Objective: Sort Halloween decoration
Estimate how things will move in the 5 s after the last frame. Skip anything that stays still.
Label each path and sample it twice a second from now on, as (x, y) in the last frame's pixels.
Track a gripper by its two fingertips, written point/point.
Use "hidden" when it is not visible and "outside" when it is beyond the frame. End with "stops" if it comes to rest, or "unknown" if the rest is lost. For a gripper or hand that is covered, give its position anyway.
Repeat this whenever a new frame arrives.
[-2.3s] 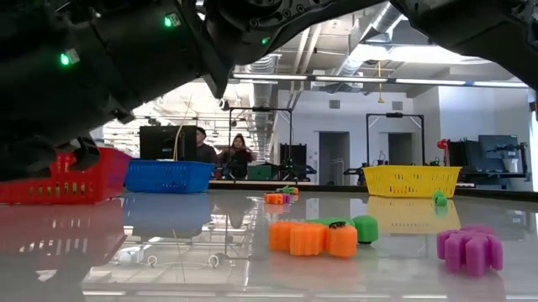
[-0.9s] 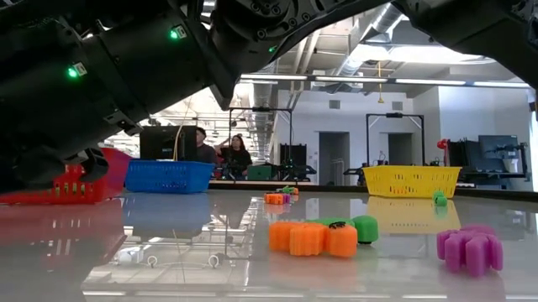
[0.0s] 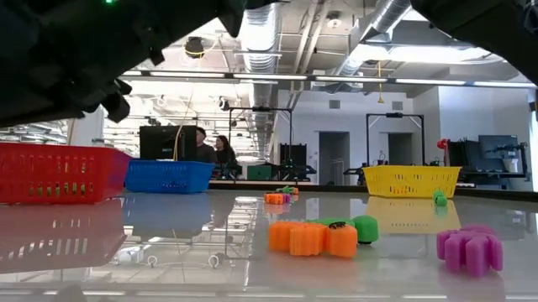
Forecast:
red plastic basket: (57, 174) (59, 174) (61, 174) (63, 174) (63, 174) (63, 174) (63, 173) (64, 173) (64, 173) stops
green Halloween toy: hidden hidden hidden hidden hidden (60, 112) (58, 123) (56, 134) (53, 137) hidden hidden
robot's left gripper: (129, 88)/(110, 66) (129, 88)/(111, 66) (128, 90)/(110, 68) (128, 90)/(110, 68) (125, 112)/(119, 98) (101, 145)/(105, 140) stops
robot's right gripper: outside outside outside outside outside (79, 108)/(85, 108) (106, 143)/(111, 142) (80, 147)/(88, 146) (71, 133)/(79, 134) (117, 160)/(123, 159) (109, 149)/(116, 150)

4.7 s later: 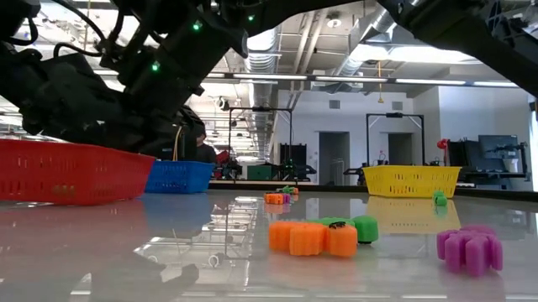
robot's left gripper: (101, 145)/(107, 141) (101, 145)/(107, 141) (101, 145)/(107, 142) (109, 138)/(113, 133) (137, 92)/(133, 79) (150, 56)/(146, 41) stops
robot's right gripper: (108, 157)/(116, 157) (109, 149)/(118, 149) (107, 130)/(131, 132) (290, 87)/(291, 86) (371, 71)/(368, 74) (395, 126)/(403, 133) (302, 170)/(312, 179) outside outside outside outside

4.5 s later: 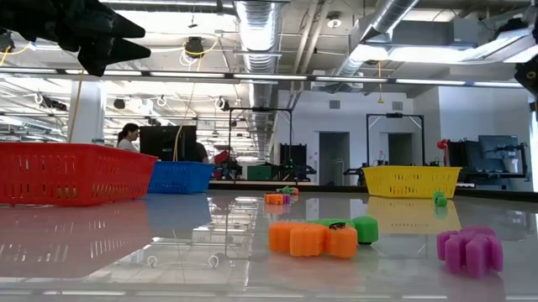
orange Halloween toy: hidden hidden hidden hidden hidden hidden hidden hidden (466, 127) (395, 133) (402, 150)
robot's right gripper: outside outside outside outside outside outside outside outside (460, 131)/(461, 138) (386, 137)/(392, 138) (402, 152)/(409, 152)

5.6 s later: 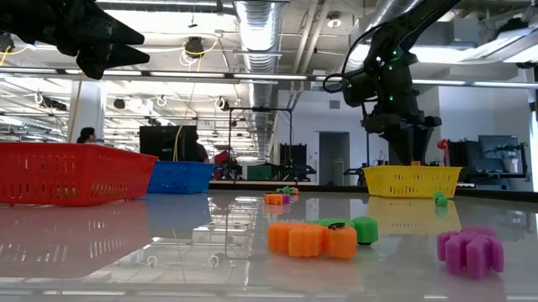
green Halloween toy: (286, 190) (286, 190) (286, 190) (286, 190) (286, 190) (286, 190) (286, 190) (280, 166) (273, 136) (251, 107) (132, 97)
robot's right gripper: (410, 166)/(421, 164) (413, 162)/(425, 160) (386, 147)/(399, 148) (269, 137)/(275, 143) (269, 158)/(274, 155) (283, 163)/(296, 167) (283, 183)/(290, 183) (287, 194)/(289, 194) (286, 142)/(286, 142) (261, 105)/(261, 105) (142, 89)/(143, 89)

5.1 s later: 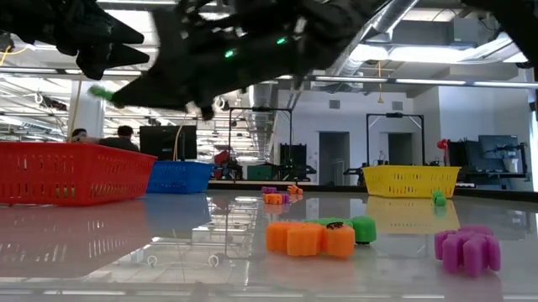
green Halloween toy: (106, 96) (67, 123) hidden hidden hidden hidden hidden hidden hidden hidden hidden
robot's left gripper: (149, 56)/(144, 39) (149, 56)/(144, 40) (149, 56)/(144, 40) (149, 57)/(144, 42) (149, 59)/(143, 44) (148, 60)/(143, 45) (145, 73)/(140, 59) (144, 74)/(140, 60) (147, 68)/(144, 55) stops
robot's right gripper: (120, 95)/(120, 95) (85, 114)/(92, 118) (94, 101)/(111, 111) (227, 113)/(230, 122) (252, 168)/(250, 171) (351, 177)/(346, 176) (507, 162)/(510, 171) outside outside outside outside

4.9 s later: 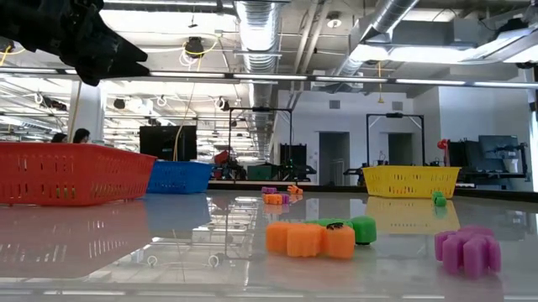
orange Halloween toy: hidden hidden hidden (477, 145) (443, 151) (410, 158) hidden hidden hidden hidden hidden
robot's right gripper: outside outside outside (477, 138)/(476, 138) (365, 150)/(365, 150) (391, 151)/(391, 151) (388, 150)/(393, 150) (326, 115)/(333, 120) (228, 37)/(232, 55) (334, 138)/(311, 149) (352, 180)/(336, 182)

